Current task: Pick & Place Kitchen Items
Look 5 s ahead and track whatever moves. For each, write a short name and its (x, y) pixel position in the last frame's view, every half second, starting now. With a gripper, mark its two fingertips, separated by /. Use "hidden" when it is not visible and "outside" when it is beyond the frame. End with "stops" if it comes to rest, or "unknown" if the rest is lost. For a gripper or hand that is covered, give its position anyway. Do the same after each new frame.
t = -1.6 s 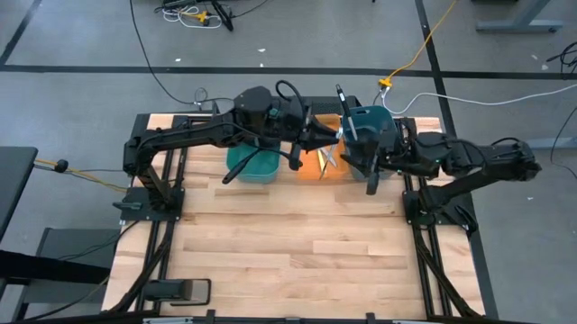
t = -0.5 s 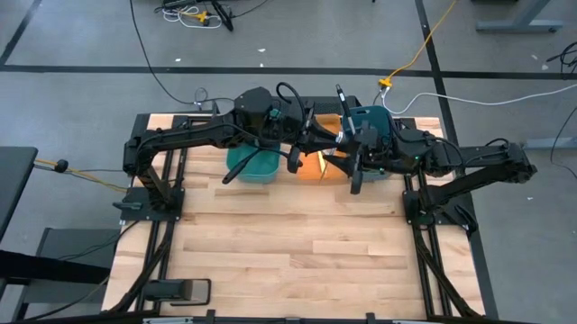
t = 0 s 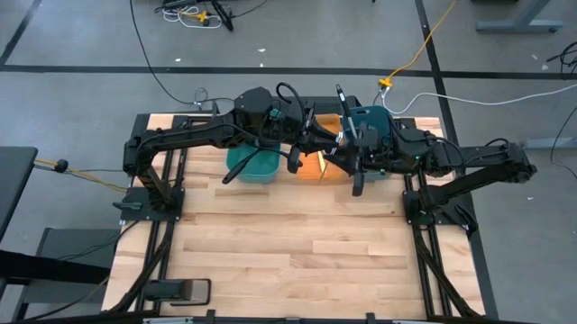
silver table knife: (331, 154) (331, 154) (331, 154) (331, 154) (332, 154) (336, 154) (337, 153) (336, 152) (335, 150) (334, 148) (335, 135)
robot's left gripper: (339, 140)/(338, 144) (339, 140)/(338, 144) (340, 138)/(338, 145) (340, 132)/(339, 145) (337, 129)/(336, 145) (316, 125)/(315, 142) (314, 126)/(313, 142) (308, 121)/(309, 126) (308, 123)/(308, 123) (285, 132)/(285, 132) (257, 124)/(257, 124)
robot's right gripper: (323, 156)/(324, 151) (323, 155)/(324, 152) (323, 155)/(324, 153) (323, 155)/(324, 152) (323, 155)/(324, 152) (330, 152)/(330, 149) (330, 152)/(331, 149) (330, 150)/(331, 148) (330, 151)/(331, 148) (330, 150)/(330, 147) (323, 134)/(324, 131)

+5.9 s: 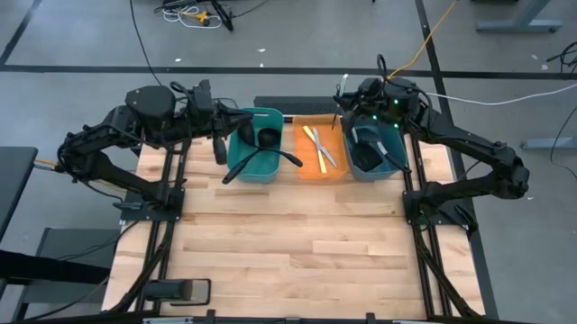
silver table knife: (339, 101) (331, 119) (326, 133) (324, 143) (326, 143) (327, 145) (319, 144) (311, 146) (305, 149) stops
robot's right gripper: (334, 97)/(335, 95) (325, 111)/(326, 110) (319, 130)/(320, 129) (316, 139)/(317, 138) (320, 140)/(321, 138) (322, 142)/(323, 141) (320, 145)/(323, 142) (319, 146)/(323, 142) (320, 140)/(320, 140) (324, 135)/(324, 135) (331, 137)/(331, 137)

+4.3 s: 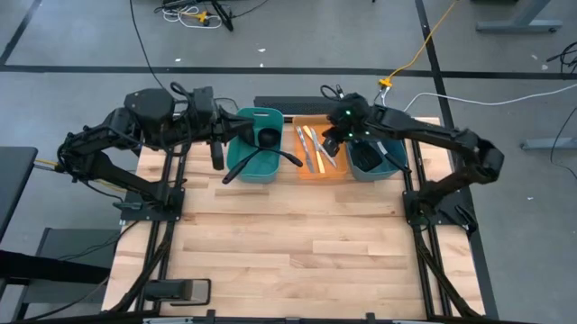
robot's right gripper: (322, 136)/(322, 136) (329, 135)/(329, 135) (329, 138)/(329, 138) (327, 136)/(327, 136) (326, 135)/(327, 135) (324, 164)/(324, 164) (345, 194)/(345, 194) (356, 195)/(356, 195) (362, 189)/(362, 189) stops

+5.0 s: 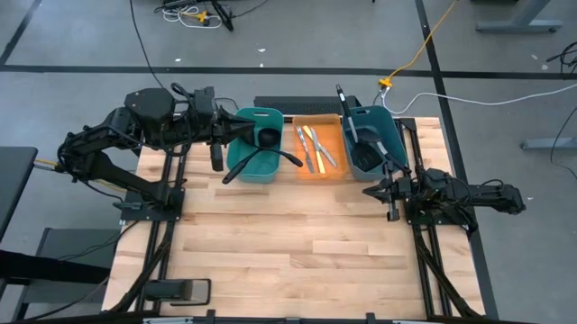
robot's left gripper: (255, 123)/(255, 125) (255, 123)/(255, 125) (255, 123)/(255, 125) (260, 122)/(260, 123) (252, 144)/(252, 146) (219, 174)/(218, 176) (218, 184)/(218, 185) (224, 184)/(224, 186) (227, 191)/(227, 194) stops

